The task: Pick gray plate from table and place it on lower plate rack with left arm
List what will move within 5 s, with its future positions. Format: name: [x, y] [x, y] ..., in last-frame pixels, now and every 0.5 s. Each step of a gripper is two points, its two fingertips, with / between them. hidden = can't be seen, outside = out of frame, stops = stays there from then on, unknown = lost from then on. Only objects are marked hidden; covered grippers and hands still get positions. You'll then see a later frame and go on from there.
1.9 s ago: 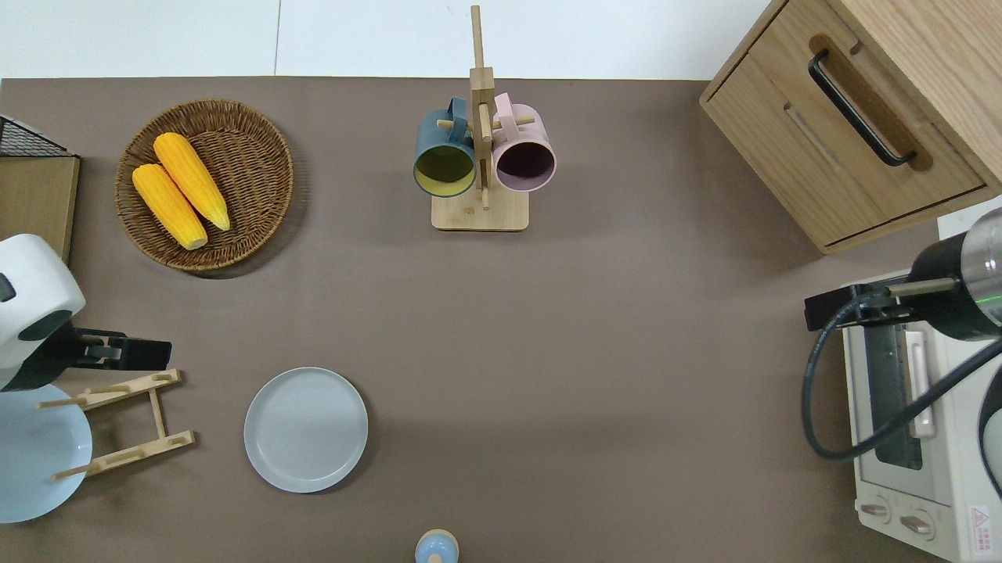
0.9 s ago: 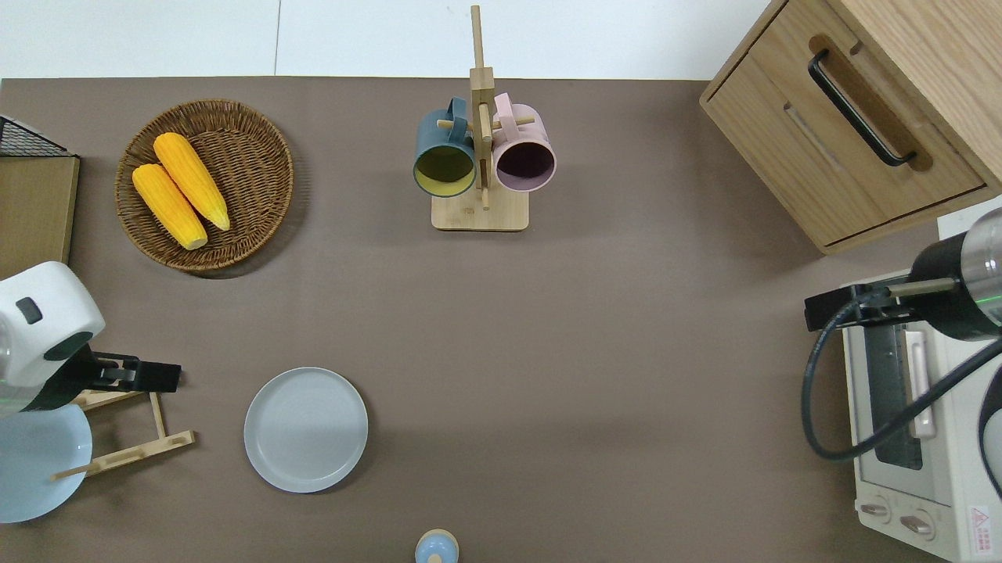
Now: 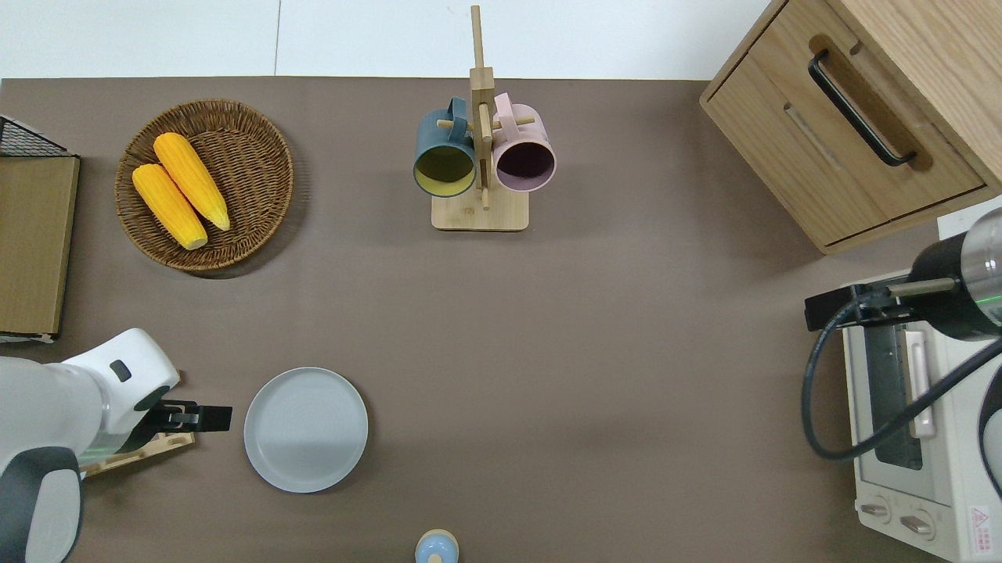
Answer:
robot's left gripper: [224, 418]/[155, 414] [245, 428]/[180, 426] [259, 432]/[197, 431] [268, 430]/[209, 429] [281, 423]/[224, 422] [294, 423]/[239, 421] [278, 419]/[256, 418] [270, 418]/[263, 418] [268, 419]/[262, 419] [255, 421]/[252, 421] [248, 423]/[245, 423]

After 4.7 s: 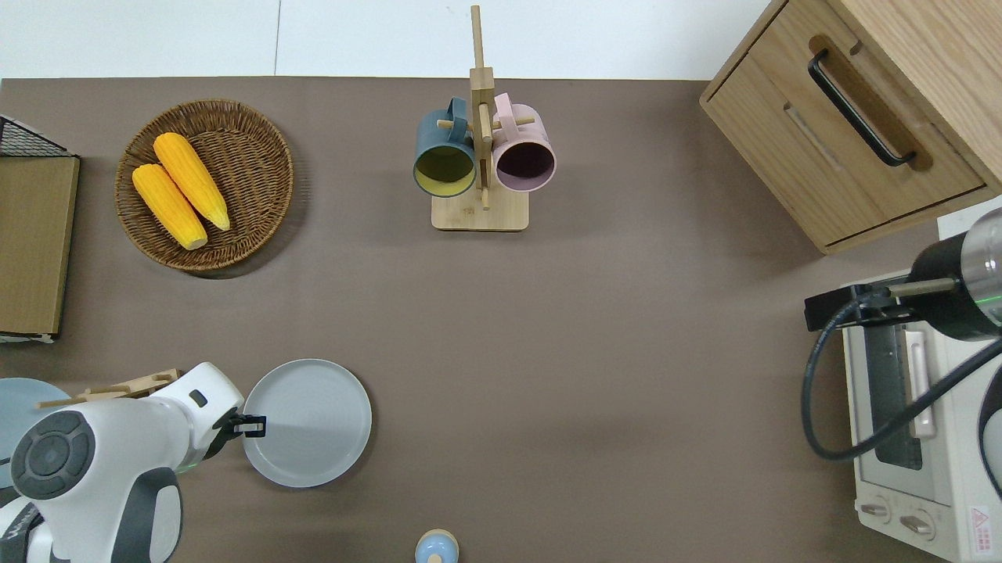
gray plate: [307, 422] [299, 425] [291, 427] [269, 428] [239, 430] [193, 435] [145, 440] [97, 445] [73, 452] [51, 460] [47, 461]
robot's left gripper: [251, 422]/[248, 422] [244, 424]/[242, 425] [229, 427]/[227, 427] [201, 427]/[199, 427] [161, 429]/[158, 429] [132, 429]/[129, 429] [83, 437]/[79, 437] outside outside outside outside

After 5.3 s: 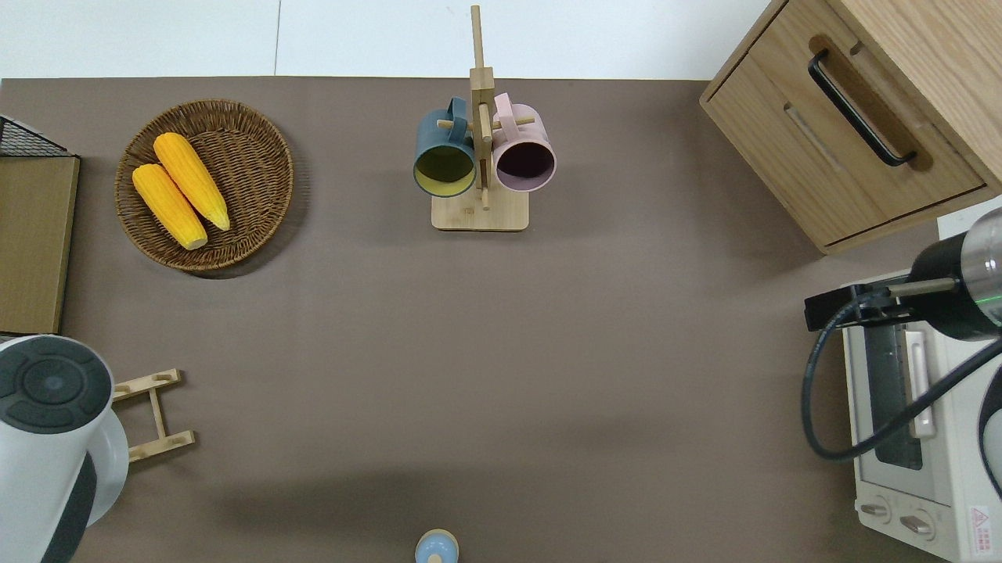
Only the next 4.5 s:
gray plate: [53, 458] hidden hidden hidden hidden hidden hidden hidden hidden [111, 422]
robot's left gripper: outside [6, 456]/[2, 457] [30, 439]/[27, 440] [37, 434]/[34, 434] [46, 432]/[41, 433] [74, 425]/[15, 437] [87, 406]/outside [126, 371]/[31, 394] [178, 347]/[84, 365] [199, 343]/[107, 354]

